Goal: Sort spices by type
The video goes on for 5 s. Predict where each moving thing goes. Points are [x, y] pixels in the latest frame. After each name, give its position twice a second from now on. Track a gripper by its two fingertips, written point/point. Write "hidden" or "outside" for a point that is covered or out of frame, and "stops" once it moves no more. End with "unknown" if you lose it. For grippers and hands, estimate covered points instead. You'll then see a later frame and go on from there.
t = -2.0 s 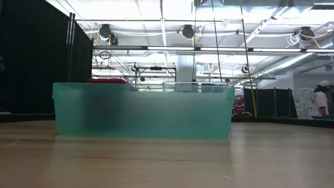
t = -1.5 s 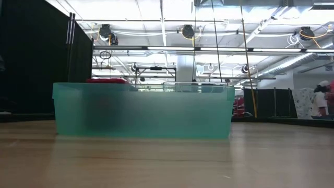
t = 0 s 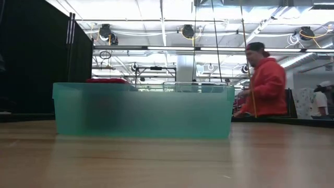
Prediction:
grey spice jar with white label: hidden hidden [184, 11] [155, 53] [148, 74] [148, 84] [151, 94] [152, 99] [153, 102] stops
robot's left gripper: outside outside [184, 1]/outside [163, 43]/[166, 38] [146, 66]/[153, 62] [156, 66]/[158, 63] [160, 80]/[161, 76] [160, 87]/[162, 84] [160, 90]/[162, 88] stops
robot's right gripper: outside outside outside/[206, 11] outside/[211, 16] outside/[211, 15] outside/[210, 14] outside/[210, 13] outside/[210, 14] [200, 1]/[210, 15] [200, 3]/[210, 17] [200, 4]/[210, 17]

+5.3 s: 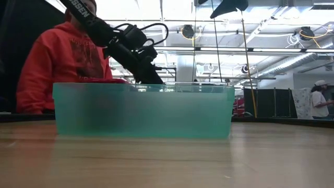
dark rectangular spice container: hidden hidden hidden hidden hidden hidden hidden hidden [295, 54] [208, 17] [188, 20]
robot's left gripper: [162, 86]/[165, 84] [149, 74]/[150, 70] [154, 91]/[154, 91] [153, 86]/[153, 86] [149, 35]/[149, 35] outside [121, 3]/[121, 3] [121, 5]/[121, 5] outside outside [160, 20]/[163, 8]
robot's right gripper: [200, 4]/[210, 17] [200, 3]/[210, 17] outside/[208, 13] [201, 4]/[212, 20] [268, 12]/[298, 28] outside outside outside [304, 48]/[312, 53] [214, 10]/[216, 16] [193, 14]/[192, 17]

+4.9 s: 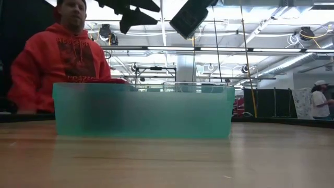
dark rectangular spice container: [189, 19] [185, 27] [185, 26] [186, 21] [188, 12] [188, 4] [191, 14] [194, 30] [197, 45] [196, 65] [194, 83]
robot's left gripper: [158, 19]/[161, 7] [167, 23]/[170, 13] [173, 35]/[176, 28] [174, 33]/[177, 28] [178, 24]/[180, 18] [182, 10]/[184, 2] [183, 6]/outside [179, 22]/[182, 11] [171, 7]/outside outside outside
robot's right gripper: [195, 12]/[195, 15] [191, 22]/[190, 24] [189, 21]/[188, 23] [188, 19]/[187, 22] outside/[196, 3] outside outside [206, 5]/[205, 8] [201, 36]/[200, 38] [196, 49]/[195, 51] [195, 75]/[195, 76]

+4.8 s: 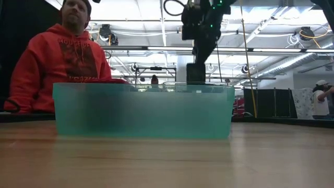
dark rectangular spice container: [196, 77] [193, 91] [193, 100] [193, 101] [193, 102] [193, 102] hidden hidden hidden hidden hidden
robot's right gripper: [197, 67]/[196, 68] [195, 83]/[194, 83] [197, 92]/[196, 93] [194, 92]/[194, 92] [195, 94]/[195, 94] [195, 94]/[194, 94] [195, 94]/[194, 94] [197, 85]/[198, 87] [196, 90]/[196, 90] [192, 94]/[192, 94] [193, 89]/[193, 89]

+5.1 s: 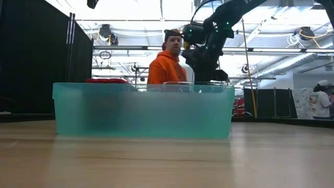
robot's left gripper: outside outside outside outside outside outside outside outside outside outside [85, 8]/outside
robot's right gripper: [194, 90]/[195, 90] [196, 94]/[196, 94] [194, 93]/[194, 93] [194, 96]/[194, 96] [194, 96]/[194, 96] [195, 94]/[195, 94] [191, 56]/[191, 56] [203, 22]/[203, 22] [222, 13]/[222, 13] [241, 18]/[241, 18] [254, 32]/[254, 33]

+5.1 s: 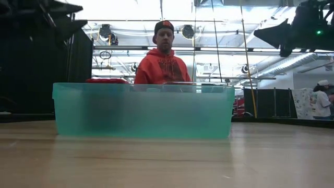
robot's left gripper: [88, 15]/[83, 2] [91, 34]/[89, 23] [91, 37]/[89, 26] stops
robot's right gripper: [255, 33]/[255, 33] [252, 46]/[252, 46] [251, 49]/[251, 49] stops

